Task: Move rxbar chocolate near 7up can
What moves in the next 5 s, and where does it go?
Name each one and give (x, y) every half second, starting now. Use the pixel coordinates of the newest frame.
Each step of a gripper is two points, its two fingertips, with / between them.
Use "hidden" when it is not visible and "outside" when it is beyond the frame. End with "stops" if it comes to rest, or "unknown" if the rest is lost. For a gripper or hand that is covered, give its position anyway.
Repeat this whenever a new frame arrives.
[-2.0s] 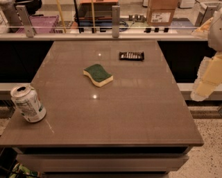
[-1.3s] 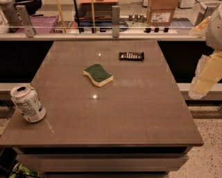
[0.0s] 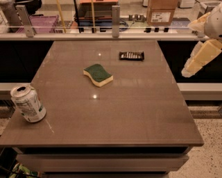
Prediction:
robot gripper: (185, 74)/(189, 26) (181, 69)/(188, 27) (179, 67)/(186, 27) (178, 66)/(186, 27) (179, 63)/(187, 26) (178, 62)/(185, 27) (174, 62)/(182, 29) (171, 61)/(178, 31) (166, 61)/(173, 31) (161, 60)/(168, 32) (156, 61)/(162, 34)

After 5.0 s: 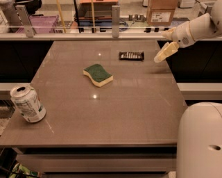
robot gripper: (156, 61)/(162, 34) (153, 62)/(159, 35) (151, 63)/(156, 37) (148, 66)/(151, 41) (145, 68)/(147, 44) (143, 69)/(144, 44) (140, 69)/(142, 44) (138, 70)/(138, 45) (136, 70)/(136, 46) (133, 69)/(133, 50) (131, 67)/(131, 53)

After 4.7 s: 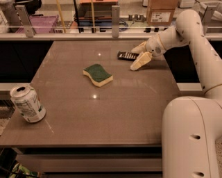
black rxbar chocolate bar: (130, 57) (128, 59) (127, 61) (127, 62) (127, 59) (125, 55) (125, 54) (124, 54) (119, 59) (112, 68) (102, 80)
robot gripper: (133, 69)/(132, 51) (131, 66)/(131, 53) (130, 66)/(130, 55) (130, 65)/(130, 56) (130, 63)/(129, 54) (129, 59)/(129, 50) (129, 58)/(128, 47) (128, 59)/(127, 47) (123, 64)/(122, 52) (116, 73)/(115, 60) (106, 86)/(105, 72)

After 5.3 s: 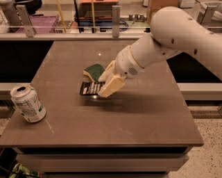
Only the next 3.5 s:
black rxbar chocolate bar: (96, 89) (88, 99) (79, 105) (77, 106) (76, 107) (76, 106) (76, 102) (76, 103)
robot gripper: (101, 95)/(99, 80) (92, 105)/(91, 90) (83, 112)/(83, 97) (81, 112)/(81, 97) (79, 113)/(80, 98) (79, 112)/(79, 97) (78, 108)/(79, 93) (77, 114)/(80, 89)

